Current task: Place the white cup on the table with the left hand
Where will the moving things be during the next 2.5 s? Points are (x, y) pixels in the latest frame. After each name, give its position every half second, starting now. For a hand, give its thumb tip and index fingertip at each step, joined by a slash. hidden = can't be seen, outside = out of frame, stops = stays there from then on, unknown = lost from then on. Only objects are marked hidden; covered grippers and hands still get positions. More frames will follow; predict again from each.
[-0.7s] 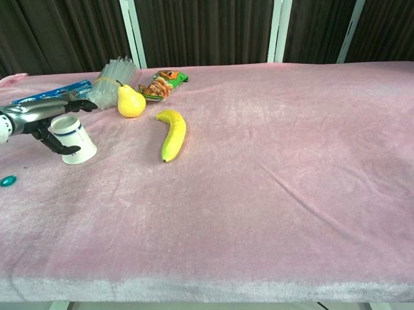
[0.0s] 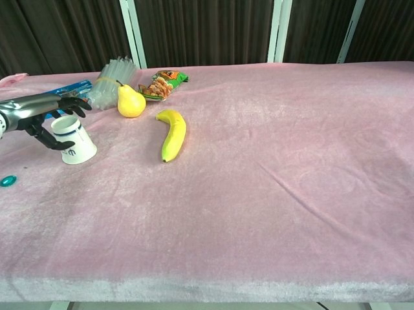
white paper cup: (74, 140) (71, 142) (37, 139) (10, 159) (5, 166) (5, 167)
left robot hand: (74, 143)/(91, 109) (74, 141)/(82, 128) (40, 139)/(50, 124) (11, 160)/(25, 141) (6, 169)/(27, 131) outside

